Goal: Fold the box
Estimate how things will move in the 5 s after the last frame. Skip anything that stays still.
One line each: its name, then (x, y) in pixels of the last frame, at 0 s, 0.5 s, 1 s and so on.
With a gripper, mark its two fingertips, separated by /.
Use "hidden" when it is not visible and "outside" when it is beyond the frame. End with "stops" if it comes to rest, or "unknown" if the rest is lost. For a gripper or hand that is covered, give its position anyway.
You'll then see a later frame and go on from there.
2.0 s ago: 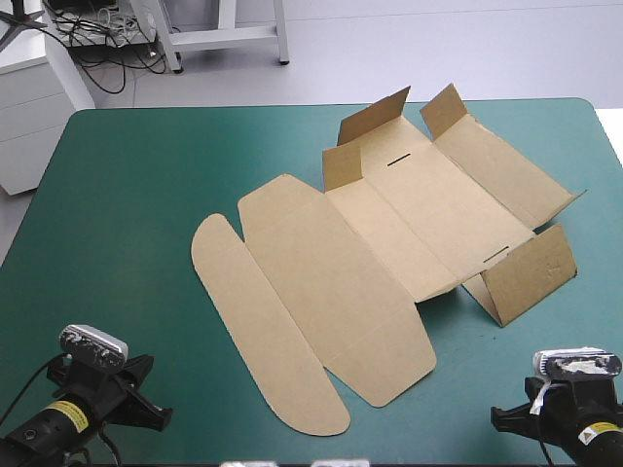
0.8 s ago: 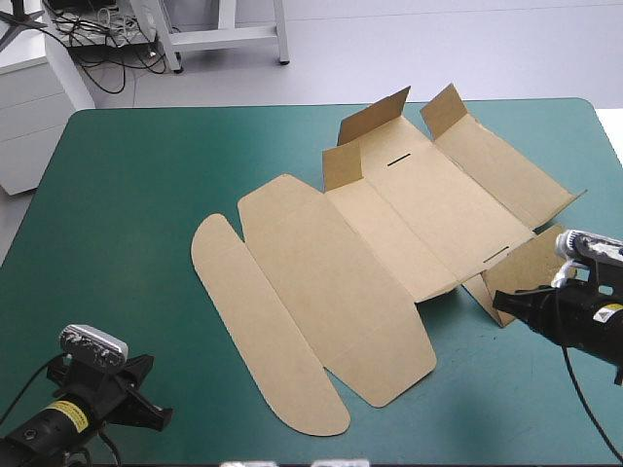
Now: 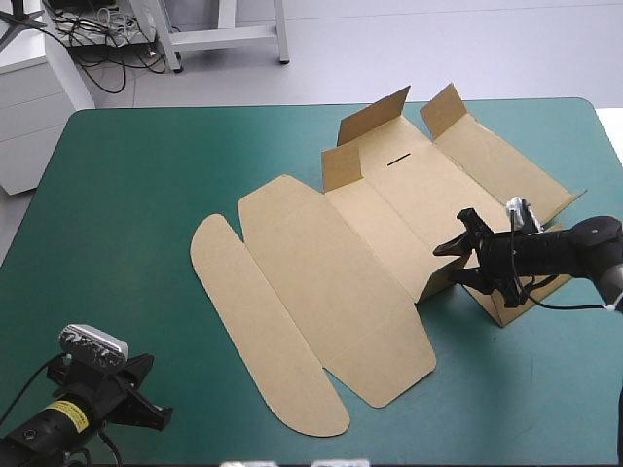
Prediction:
brown cardboard box: (382, 255) (381, 255) (379, 256) (377, 266) (372, 278) (344, 288) (317, 299) (296, 316) (290, 320) stops
right gripper: (433, 253)/(449, 277) (442, 281)/(459, 302) (440, 290)/(447, 295) (454, 283)/(458, 287) (453, 263)/(458, 264) (396, 238)/(401, 236) (339, 214)/(343, 209) (308, 218)/(310, 211) (301, 220)/(302, 211) (313, 199)/(320, 174) (410, 154)/(424, 131)

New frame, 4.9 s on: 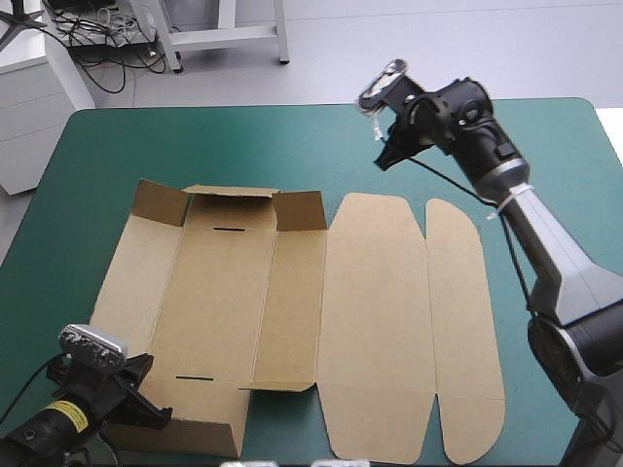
left gripper: (142, 377)/(154, 394) (142, 377)/(154, 393) (142, 376)/(154, 392) (141, 328)/(147, 332) (162, 230)/(167, 236) (66, 195)/(69, 203) (31, 208)/(33, 216) (38, 220)/(43, 239) (75, 257)/(79, 265) (117, 314)/(106, 322) (153, 314)/(133, 327)
right gripper: (390, 142)/(404, 121) (512, 217)/(524, 185) (559, 299)/(571, 270) (547, 324)/(559, 298) (546, 322)/(558, 296) (544, 320)/(556, 294) stops

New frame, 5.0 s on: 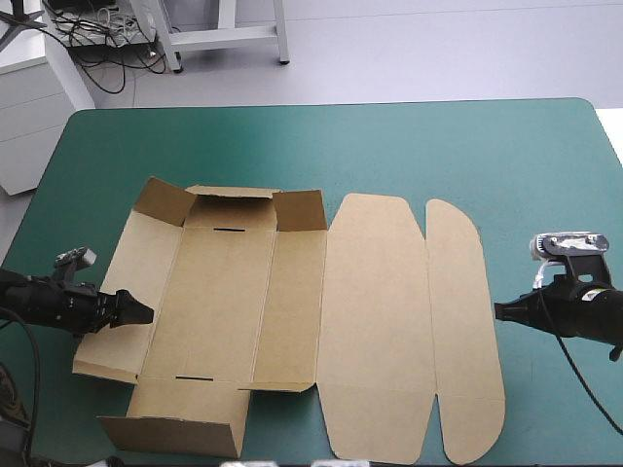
brown cardboard box: (292, 319) (295, 319) (295, 321) (312, 315) (342, 302) (368, 299) (389, 301) (394, 301) (400, 300) (404, 300) (406, 300)
left gripper: (153, 314)/(133, 327) (146, 316)/(137, 324) (144, 317)/(139, 323) (190, 274)/(187, 279) (267, 200)/(267, 206) (312, 181)/(313, 187) (333, 190)/(334, 196) (340, 189)/(341, 195) (348, 188)/(348, 193) (352, 187)/(352, 193) (355, 187)/(355, 193)
right gripper: (543, 317)/(555, 291) (542, 319)/(554, 292) (542, 319)/(554, 293) (542, 320)/(554, 293) (541, 321)/(553, 294) (540, 322)/(552, 296) (540, 320)/(550, 293) (545, 304)/(546, 273) (550, 288)/(541, 254) (550, 252)/(540, 217) (544, 195)/(542, 162)

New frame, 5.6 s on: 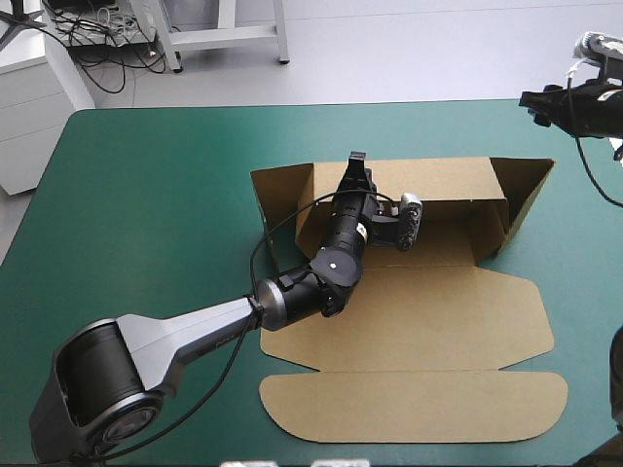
brown cardboard box: (408, 300) (409, 300) (407, 303) (406, 304) (404, 305) (403, 305) (402, 305) (400, 302) (398, 299) (395, 297) (393, 295)
left gripper: (357, 188)/(357, 194) (359, 189)/(359, 195) (357, 189)/(357, 195) (356, 187)/(356, 193) (356, 187)/(356, 193) (355, 187)/(355, 193) (355, 187)/(355, 193) (353, 185)/(353, 191) (349, 185)/(349, 190) (345, 184)/(345, 190) (341, 184)/(341, 190)
right gripper: (535, 121)/(544, 91) (506, 154)/(511, 138) (512, 174)/(517, 161) (522, 175)/(526, 164) (509, 187)/(512, 176) (496, 198)/(497, 189) (496, 229)/(496, 216) (480, 238)/(479, 231) (470, 230)/(469, 223) (460, 223)/(459, 216) (451, 215)/(450, 208)

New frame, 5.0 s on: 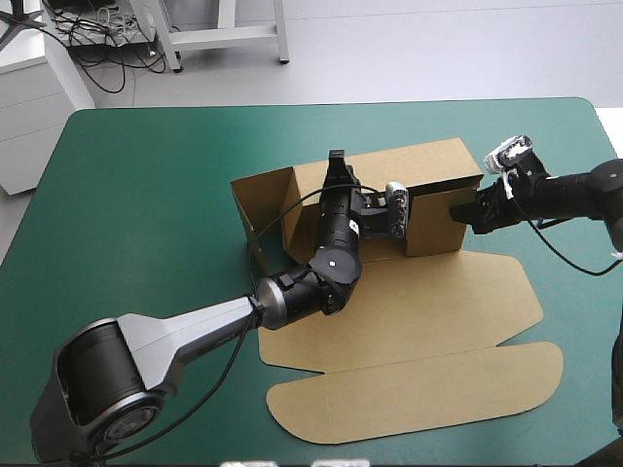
brown cardboard box: (393, 295) (391, 292) (391, 291) (397, 290) (389, 300) (381, 311) (374, 320) (369, 321) (366, 307) (363, 297) (363, 297)
left gripper: (341, 184)/(341, 190) (340, 186)/(340, 192) (341, 186)/(341, 192) (342, 184)/(342, 189) (279, 161)/(303, 173) (216, 138)/(263, 156) (134, 131)/(199, 149) (53, 153)/(121, 162) (45, 178)/(107, 187) (52, 183)/(114, 191) (59, 185)/(119, 193)
right gripper: (451, 215)/(450, 208) (446, 194)/(445, 186) (448, 197)/(448, 188) (447, 198)/(453, 185) (444, 203)/(450, 193) (441, 208)/(447, 202) (440, 217)/(448, 213) (437, 223)/(446, 220) (421, 199)/(431, 197) (420, 170)/(434, 169) (413, 184)/(430, 185)

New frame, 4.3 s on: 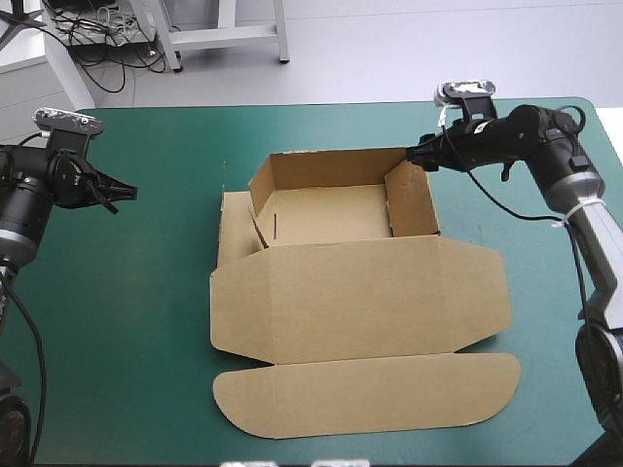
brown cardboard box: (363, 297) (363, 297) (363, 297) (378, 307) (402, 253) (397, 248) (388, 252) (381, 257) (355, 268) (348, 273) (338, 265)
left gripper: (49, 182)/(111, 191) (57, 184)/(118, 193) (61, 186)/(121, 194) (64, 187)/(123, 195) (141, 186)/(150, 205) (189, 177)/(189, 191) (230, 165)/(230, 173) (260, 150)/(260, 158) (260, 148)/(260, 155) (255, 157)/(255, 165) (255, 172)/(255, 179)
right gripper: (423, 168)/(434, 164) (416, 173)/(434, 175) (409, 202)/(423, 200) (429, 206)/(437, 203) (480, 166)/(490, 163) (480, 161)/(490, 158) (469, 164)/(478, 161) (447, 166)/(457, 164) (410, 165)/(420, 162) (398, 172)/(408, 169) (399, 172)/(409, 169)

